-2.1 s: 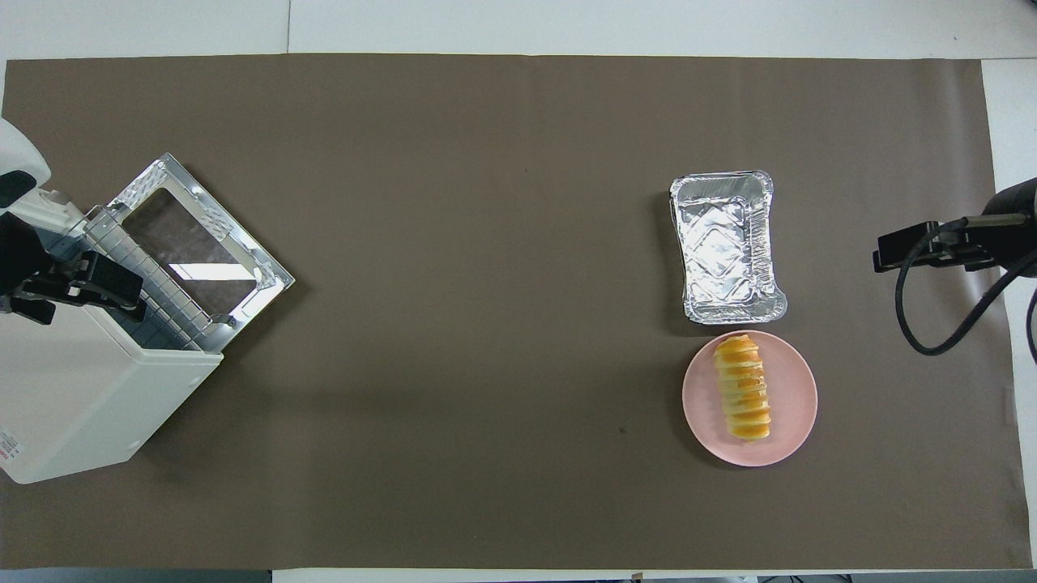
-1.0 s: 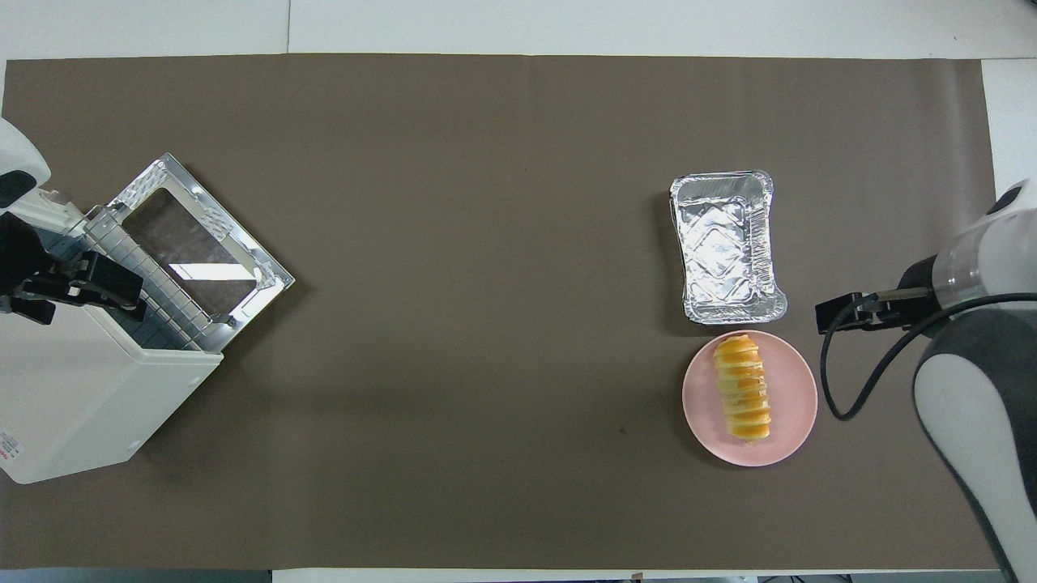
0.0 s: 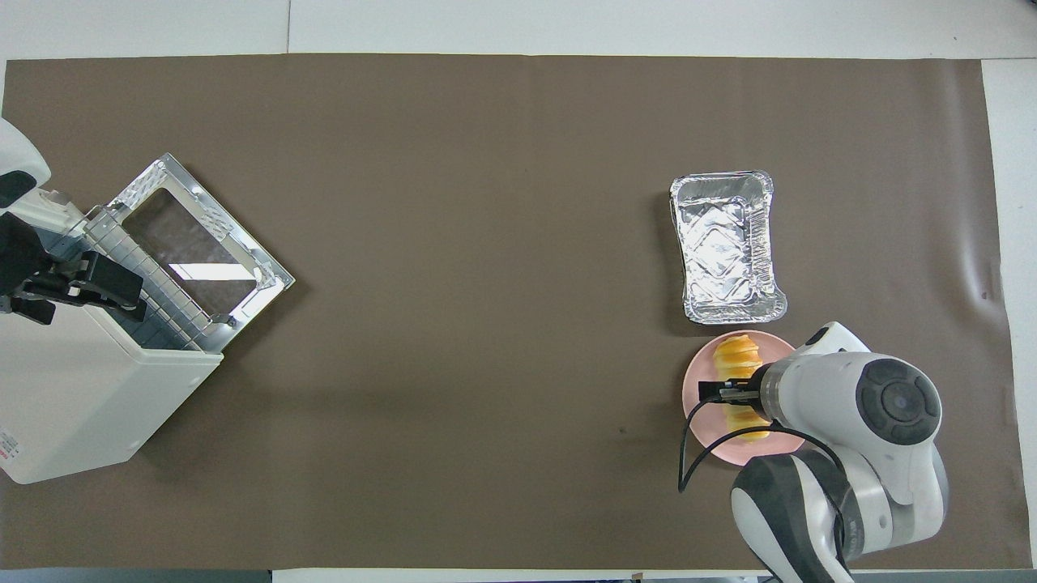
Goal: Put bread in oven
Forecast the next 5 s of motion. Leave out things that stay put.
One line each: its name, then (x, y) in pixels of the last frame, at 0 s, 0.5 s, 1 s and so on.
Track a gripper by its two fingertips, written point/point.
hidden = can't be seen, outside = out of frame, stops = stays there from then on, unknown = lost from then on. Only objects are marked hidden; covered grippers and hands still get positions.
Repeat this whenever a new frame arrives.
yellow ridged bread roll: (742, 385) (741, 385) (750, 372) (808, 306) (783, 240) (727, 235) (713, 242) (705, 247) stops
robot's right gripper: (777, 388)/(717, 387) (770, 397)/(719, 397) (756, 403)/(744, 403) (833, 332)/(825, 333) (797, 242)/(791, 243) (732, 245)/(726, 246) (724, 252)/(718, 252) (744, 245)/(704, 249) (826, 228)/(765, 234) (816, 243)/(758, 249) (796, 254)/(771, 256)

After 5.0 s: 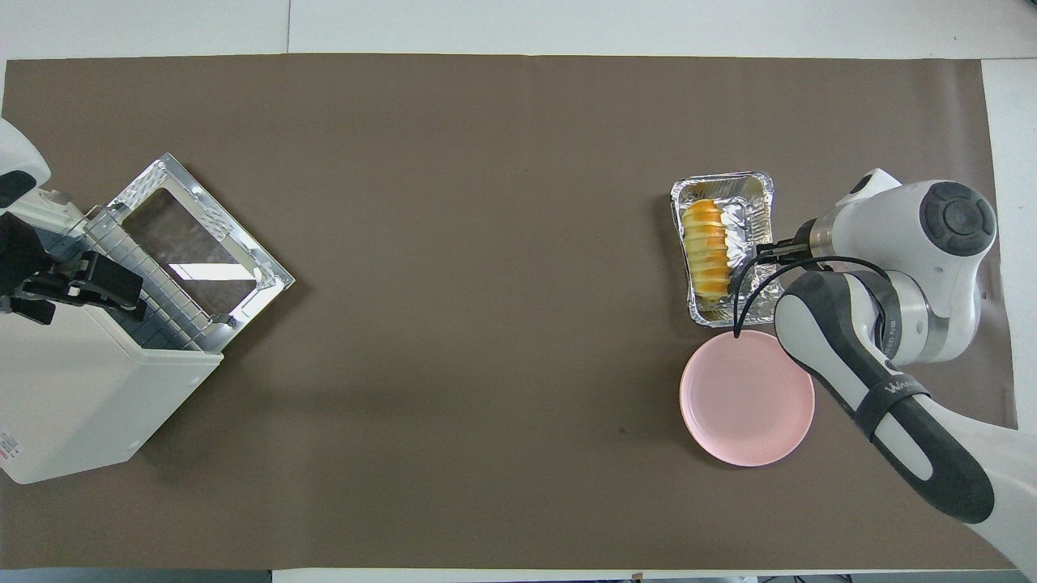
yellow ridged bread roll: (707, 249) (706, 241) (662, 205) (568, 183) (491, 194) (469, 202) stops
aluminium foil tray: (729, 248) (727, 236) (684, 199) (587, 180) (508, 192) (485, 201) stops
robot's left gripper: (134, 310)/(46, 314) (134, 310)/(46, 314) (134, 310)/(46, 314) (134, 310)/(46, 314) (134, 310)/(46, 314) (134, 310)/(46, 314) (134, 310)/(46, 314) (134, 310)/(46, 314) (134, 310)/(46, 314) (134, 310)/(46, 314) (123, 280)/(33, 284)
robot's right gripper: (795, 254)/(771, 256) (785, 241)/(784, 241) (734, 208)/(733, 208) (640, 192)/(639, 192) (543, 206)/(541, 206) (544, 215)/(524, 212) (593, 199)/(534, 188) (736, 194)/(662, 188) (898, 237)/(815, 235) (959, 249)/(874, 242) (967, 246)/(881, 239)

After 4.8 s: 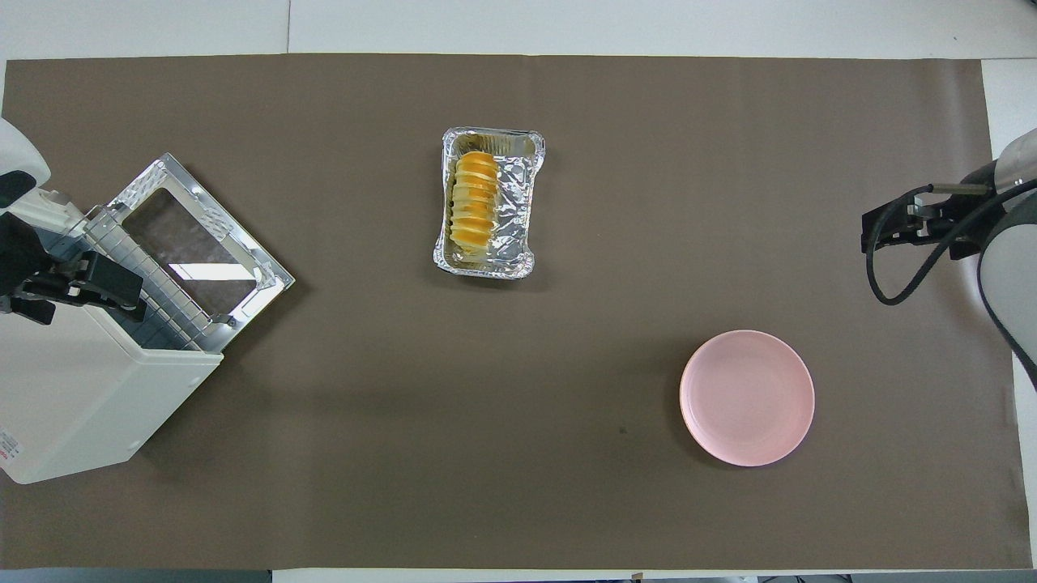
yellow ridged bread roll: (473, 204) (473, 204) (473, 204) (473, 204) (473, 204) (473, 204) (473, 204) (473, 204) (474, 205) (461, 203) (404, 199)
aluminium foil tray: (489, 202) (489, 202) (489, 202) (489, 202) (489, 202) (489, 202) (489, 202) (489, 202) (489, 202) (476, 199) (418, 192)
robot's left gripper: (128, 310)/(39, 313) (140, 254)/(53, 257) (222, 231)/(139, 227) (409, 208)/(332, 205) (528, 214)/(462, 215) (569, 240)/(509, 243) (565, 239)/(507, 243) (566, 234)/(514, 241) (551, 232)/(525, 236) (527, 227)/(526, 227) (477, 207)/(476, 207)

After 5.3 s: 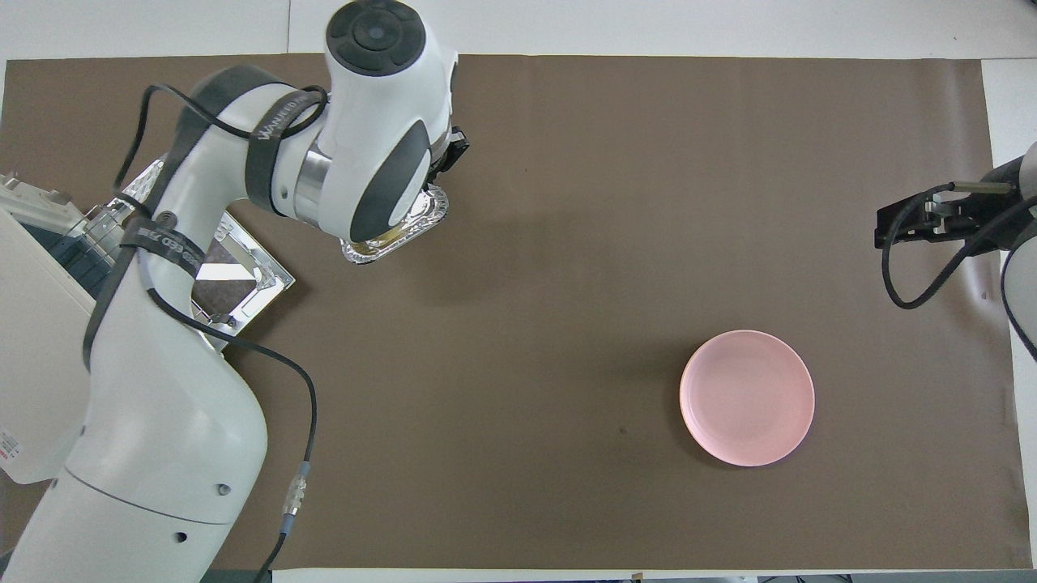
yellow ridged bread roll: (355, 196) (230, 210) (172, 234) (131, 257) (102, 270) (92, 279) (93, 289) (99, 300) stops
aluminium foil tray: (366, 188) (242, 200) (184, 225) (142, 248) (113, 261) (102, 269) (101, 279) stops
robot's left gripper: (424, 180)/(423, 180) (288, 181)/(287, 182) (236, 212)/(236, 212) (195, 228)/(194, 229) (170, 239)/(169, 240) (156, 253)/(154, 254) (155, 276)/(154, 276) (157, 283)/(155, 284) (172, 254)/(125, 285) (186, 212)/(118, 245) (149, 206)/(61, 220)

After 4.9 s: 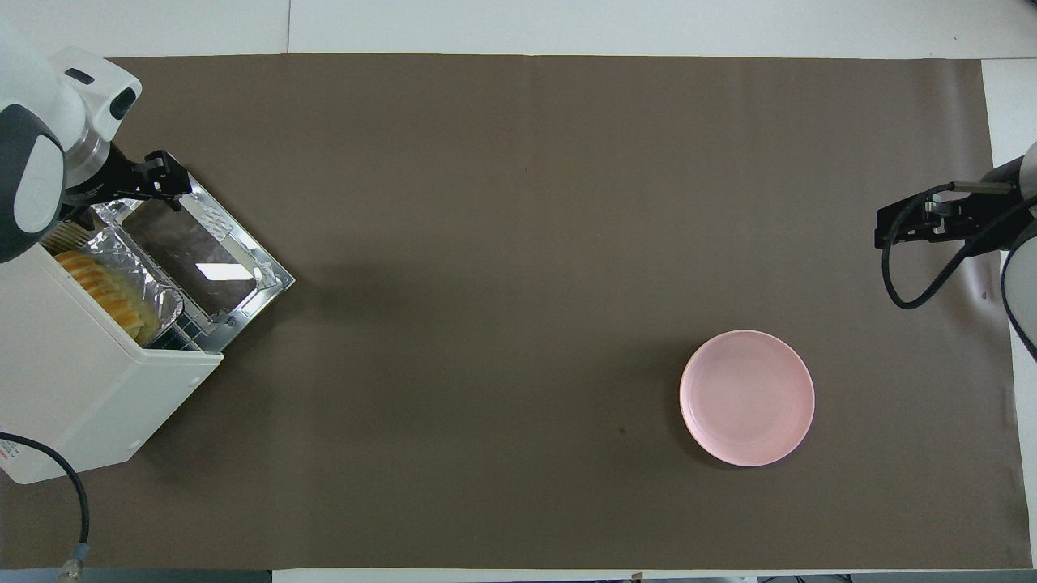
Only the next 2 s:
robot's left gripper: (162, 200)/(78, 217) (114, 265)/(15, 270) (123, 274)/(31, 279) (130, 265)/(39, 263) (130, 261)/(39, 259)

